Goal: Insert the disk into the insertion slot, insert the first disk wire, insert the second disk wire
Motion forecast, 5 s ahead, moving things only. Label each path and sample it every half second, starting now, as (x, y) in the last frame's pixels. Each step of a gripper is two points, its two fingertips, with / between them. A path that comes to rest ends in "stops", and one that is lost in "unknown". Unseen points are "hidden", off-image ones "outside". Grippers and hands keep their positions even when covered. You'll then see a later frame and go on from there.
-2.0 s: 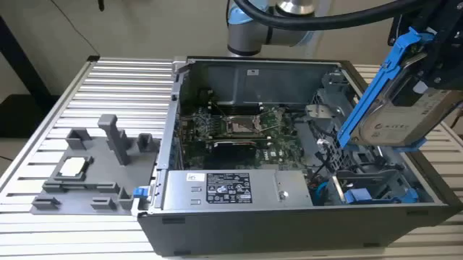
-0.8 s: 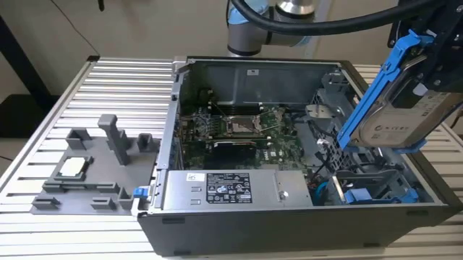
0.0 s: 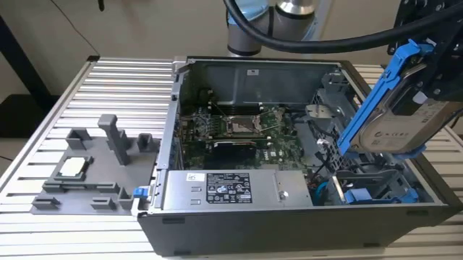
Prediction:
hard disk in blue caddy: (411, 109) (412, 114) (412, 118) (413, 123) (414, 128) (412, 130) (410, 133) (408, 135) (406, 138) (403, 142) (400, 146)
gripper: (390, 99)/(401, 112) (391, 104)/(402, 117) (394, 109)/(405, 123) (398, 114)/(410, 128) (401, 119)/(413, 132) (401, 120)/(413, 134) (401, 121)/(412, 134) (398, 125)/(409, 138) (395, 129)/(405, 142) (391, 133)/(401, 147) (388, 137)/(398, 150)

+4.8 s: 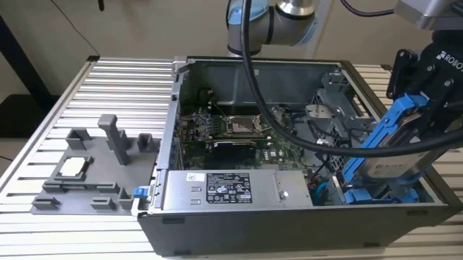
hard disk in blue caddy: (401, 144) (399, 148) (397, 150) (396, 151) (394, 153) (393, 155) (391, 157) (389, 160) (386, 164) (384, 166) (382, 169)
gripper: (390, 135)/(400, 149) (387, 139)/(397, 152) (385, 140)/(394, 153) (384, 140)/(393, 153) (383, 142)/(391, 155) (381, 143)/(390, 157) (379, 146)/(387, 160) (376, 150)/(384, 163) (373, 154)/(381, 167) (370, 157)/(378, 170) (370, 158)/(377, 171)

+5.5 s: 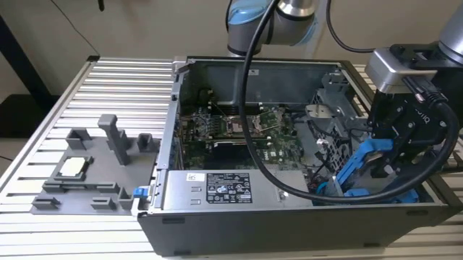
hard disk in blue caddy: (379, 173) (369, 186) (366, 190) stops
gripper: (369, 157)/(377, 171) (369, 155)/(379, 173) (370, 154)/(380, 171) (375, 146)/(386, 164) (379, 142)/(390, 160) (387, 141)/(398, 158) (396, 139)/(408, 156) (398, 137)/(410, 155) (397, 137)/(410, 154) (397, 135)/(410, 152) (395, 134)/(408, 151)

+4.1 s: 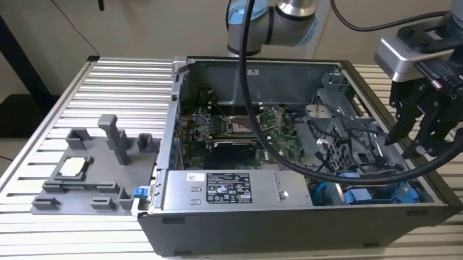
gripper: (397, 136)/(410, 154) (397, 135)/(410, 152) (395, 134)/(407, 150) (392, 132)/(404, 148) (389, 130)/(401, 146) (389, 129)/(401, 145) (389, 129)/(400, 145) (389, 129)/(400, 145) (390, 132)/(398, 142) stops

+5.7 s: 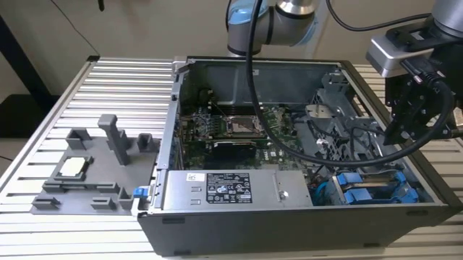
gripper: (392, 135)/(396, 139) (393, 135)/(397, 140) (394, 137)/(397, 142) (394, 139)/(397, 144) (395, 142)/(399, 147) (396, 146)/(400, 151) (397, 149)/(400, 154) (397, 153)/(401, 158) (397, 156)/(401, 161) stops

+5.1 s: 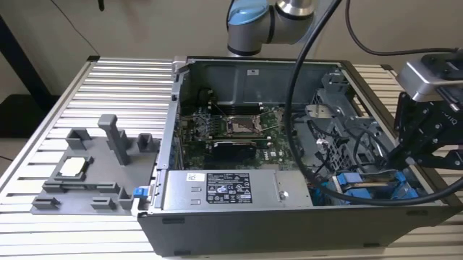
gripper: (395, 159)/(398, 164) (395, 160)/(398, 165) (394, 160)/(398, 165) (393, 161)/(397, 166) (392, 163)/(395, 168) (390, 164)/(393, 169) (389, 165)/(392, 170) stops

